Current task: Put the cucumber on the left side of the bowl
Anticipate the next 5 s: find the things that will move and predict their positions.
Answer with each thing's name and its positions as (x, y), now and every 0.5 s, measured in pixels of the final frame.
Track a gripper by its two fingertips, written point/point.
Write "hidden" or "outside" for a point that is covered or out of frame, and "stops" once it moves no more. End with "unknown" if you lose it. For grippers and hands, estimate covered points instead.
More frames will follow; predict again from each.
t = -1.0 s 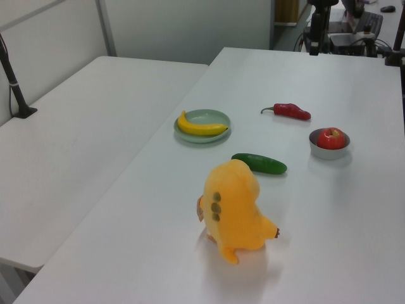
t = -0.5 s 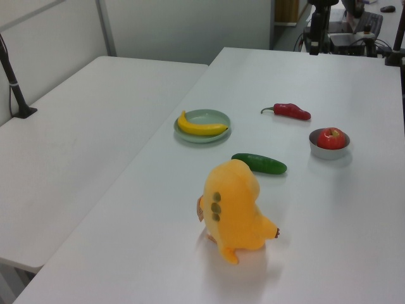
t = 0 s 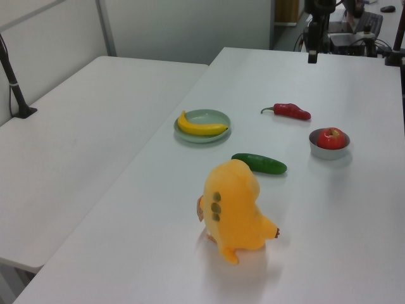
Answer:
green cucumber: (259, 163) (259, 163) (259, 163) (259, 163) (259, 163) (258, 162) (260, 153) (290, 108) (327, 113) (329, 136) (321, 154)
gripper: (318, 51)/(313, 62) (293, 82)/(288, 94) (277, 118)/(273, 132) (267, 152)/(262, 167) (264, 157)/(259, 171) (263, 163)/(260, 171) (263, 154)/(260, 162) (294, 108)/(292, 115) (332, 111)/(331, 119) (335, 134)/(334, 143) (324, 155)/(324, 164)

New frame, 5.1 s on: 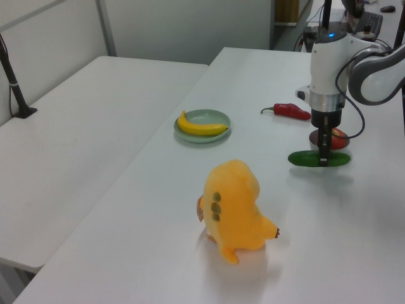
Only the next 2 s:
gripper: (323, 157)/(323, 166) (321, 161)/(321, 170) (321, 155)/(321, 171) (322, 153)/(321, 171) (314, 134)/(312, 151)

